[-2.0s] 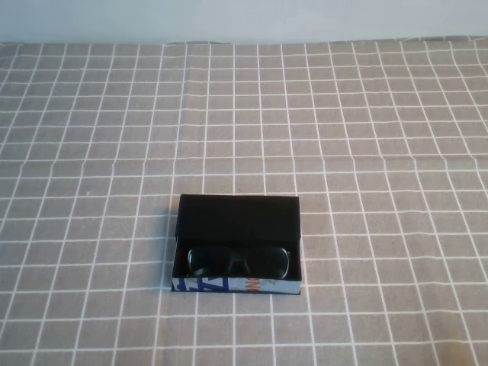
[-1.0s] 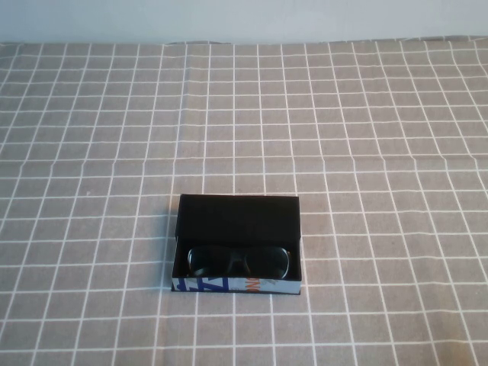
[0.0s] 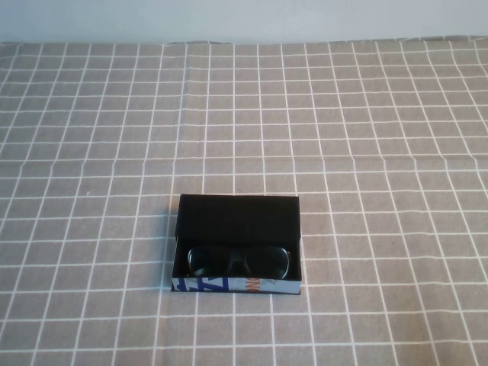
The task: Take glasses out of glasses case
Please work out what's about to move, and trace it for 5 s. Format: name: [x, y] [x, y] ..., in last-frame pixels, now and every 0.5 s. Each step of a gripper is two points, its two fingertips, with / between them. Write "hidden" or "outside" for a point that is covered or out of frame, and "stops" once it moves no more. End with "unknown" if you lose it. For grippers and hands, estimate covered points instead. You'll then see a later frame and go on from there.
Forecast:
black-framed glasses: [239, 263] [239, 263] [239, 263] [239, 264] [240, 269] [240, 271] [240, 271] [241, 270] [242, 265] [245, 251] [239, 199]
black glasses case with printed front: [237, 244] [237, 244] [237, 244] [237, 245] [239, 250] [239, 252] [239, 252] [239, 252] [242, 250] [246, 249] [245, 244]
robot's right gripper: outside outside [445, 227]/[445, 227] [301, 227]/[301, 227] [244, 271]/[246, 250] [232, 261]/[234, 239] [240, 263]/[241, 244] [242, 269]/[243, 250] [245, 266]/[245, 251] [247, 253]/[247, 248] [229, 202]/[231, 197]

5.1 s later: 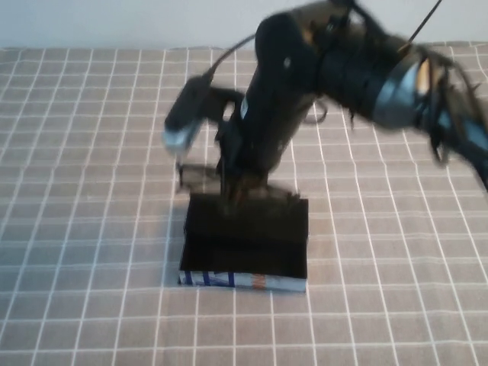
black-framed glasses: [238, 188] [347, 193] [375, 237] [369, 266] [374, 278] [380, 280] stops
robot's right gripper: [235, 189]/[237, 184] [339, 178]/[344, 174] [369, 234]/[375, 234] [362, 258]/[368, 259] [361, 273]/[382, 276] [386, 258]/[405, 258] [460, 275]/[460, 275] outside outside outside outside

